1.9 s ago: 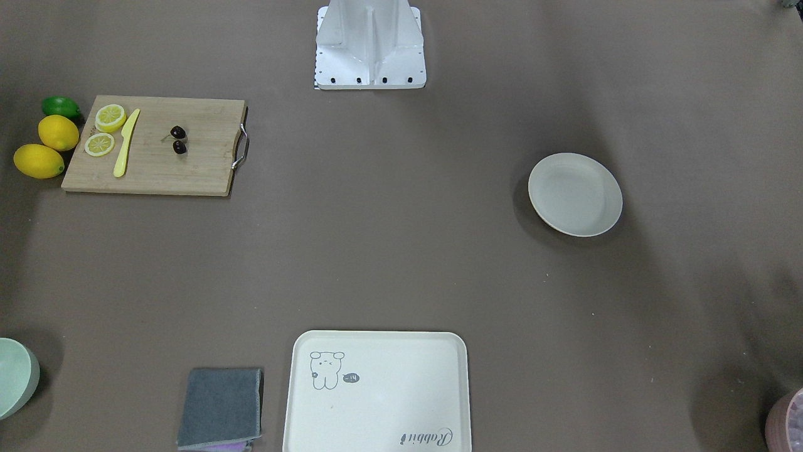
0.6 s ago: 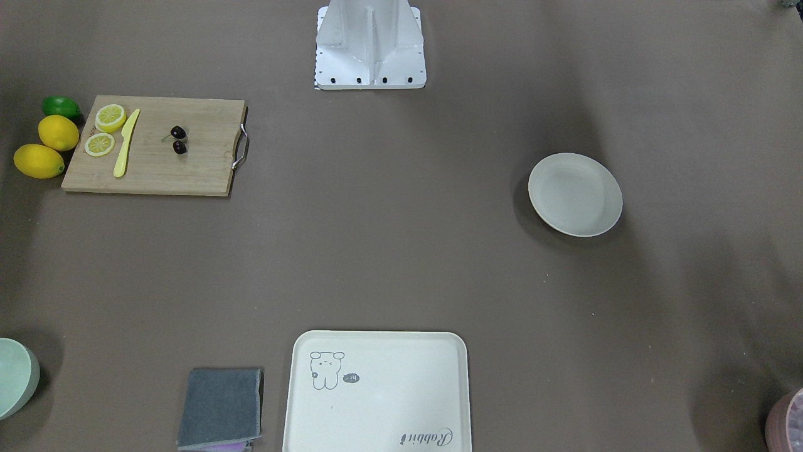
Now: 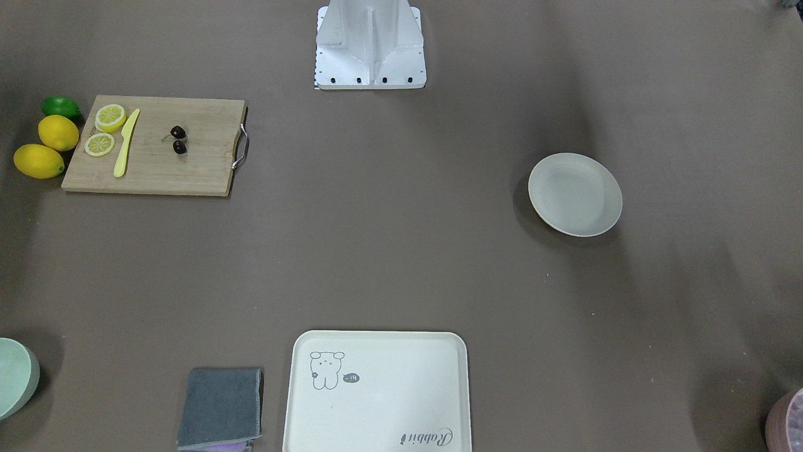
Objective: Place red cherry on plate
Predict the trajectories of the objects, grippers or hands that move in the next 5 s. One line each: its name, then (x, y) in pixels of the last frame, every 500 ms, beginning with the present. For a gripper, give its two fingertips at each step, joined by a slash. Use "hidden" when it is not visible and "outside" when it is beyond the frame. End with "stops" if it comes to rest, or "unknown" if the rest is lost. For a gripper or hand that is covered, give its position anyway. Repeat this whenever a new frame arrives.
robot's left gripper: outside outside/(768, 139) (753, 161)/(718, 142) (706, 167)/(677, 143) (688, 179)/(662, 158) (665, 188)/(637, 169) (652, 198)/(624, 181) (630, 205)/(602, 189) (626, 205)/(604, 191) (623, 206)/(604, 194) (609, 198)/(608, 197)

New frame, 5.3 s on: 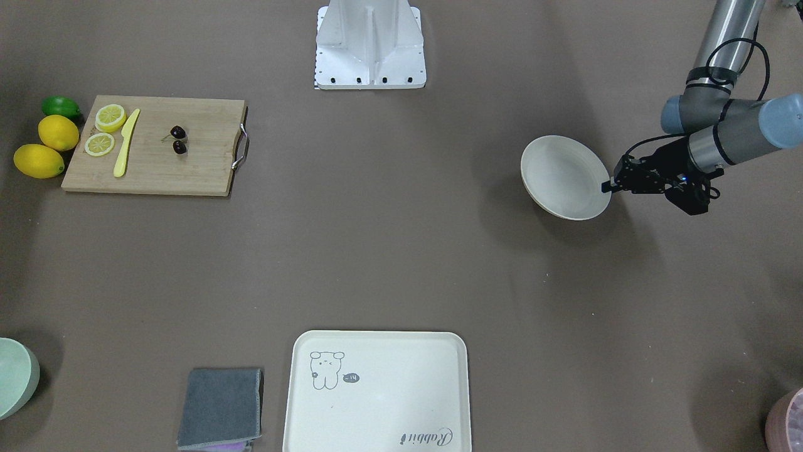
round cream plate: (566, 177) (524, 174) (481, 171) (435, 169) (390, 166) (379, 170) (381, 177) stops
robot's left gripper: (603, 192)/(602, 191) (579, 181)/(578, 181) (516, 179)/(515, 179) (431, 165)/(429, 164) (419, 168)/(418, 168) (427, 189)/(425, 189) (433, 195)/(420, 191) (482, 192)/(441, 181) (598, 195)/(561, 184) (727, 196)/(692, 187) (792, 182)/(757, 175)
robot's right gripper: outside outside outside outside outside outside outside outside outside (70, 148)/(8, 164) (87, 81)/(28, 92)

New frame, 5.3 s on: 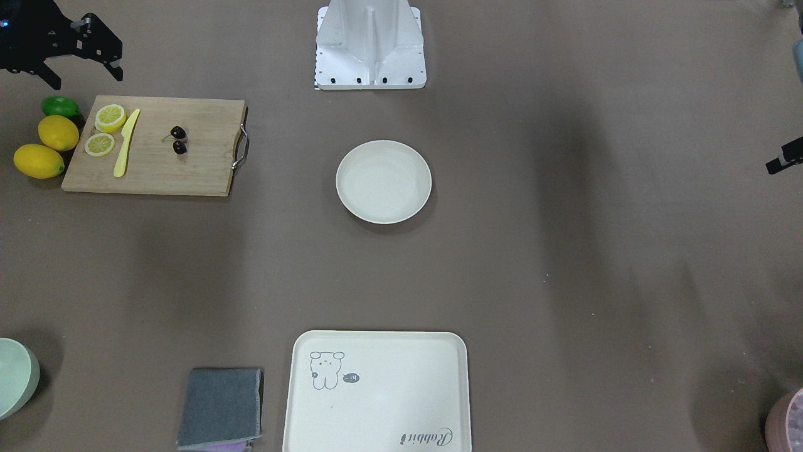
pair of dark red cherries: (178, 139) (178, 139) (178, 139) (178, 139) (178, 139) (179, 139) (179, 139) (183, 135) (189, 121) (227, 113) (307, 122)
robot's left gripper: outside/(770, 170) outside/(770, 169) outside/(769, 170) outside/(768, 166) outside/(766, 157) (802, 153)/(765, 150) (800, 151)/(764, 148) (800, 150)/(764, 147) (800, 148)/(763, 145) (802, 144)/(764, 140) (801, 142)/(765, 138)
robot's right gripper: (114, 76)/(56, 83) (146, 89)/(92, 91) (180, 125)/(133, 128) (192, 138)/(149, 143) (196, 130)/(158, 134) (191, 130)/(170, 132) (185, 131)/(176, 132) (186, 124)/(179, 124) (184, 99)/(174, 99) (223, 89)/(213, 89) (314, 105)/(305, 105)

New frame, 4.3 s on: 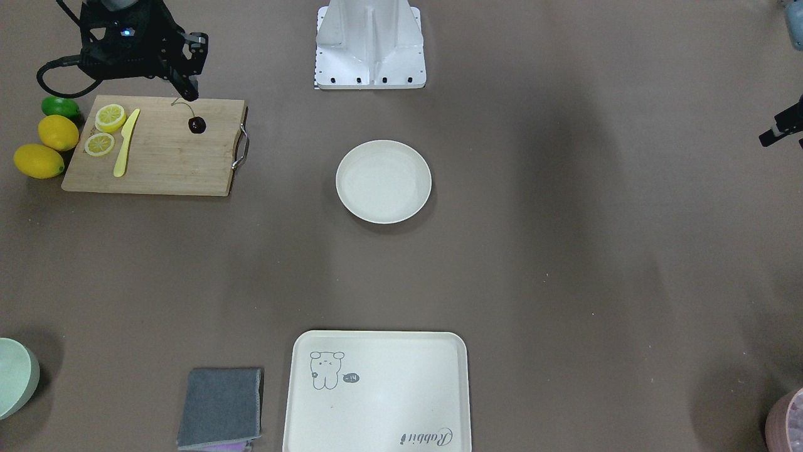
pair of dark red cherries: (192, 109) (272, 118) (336, 129) (359, 146) (381, 163) (394, 173) stops
robot's left gripper: (801, 146)/(764, 142) (802, 143)/(765, 139) (799, 136)/(764, 133) (796, 124)/(761, 122) (796, 122)/(762, 120) (797, 120)/(763, 118) (800, 119)/(765, 118) outside/(770, 118) outside/(793, 112) outside outside
robot's right gripper: (197, 88)/(187, 89) (276, 96)/(266, 96) (350, 121)/(342, 121) (386, 132)/(378, 132) (394, 156)/(387, 157) (402, 169)/(381, 170) (379, 161)/(334, 166) (193, 186)/(135, 192) outside outside outside

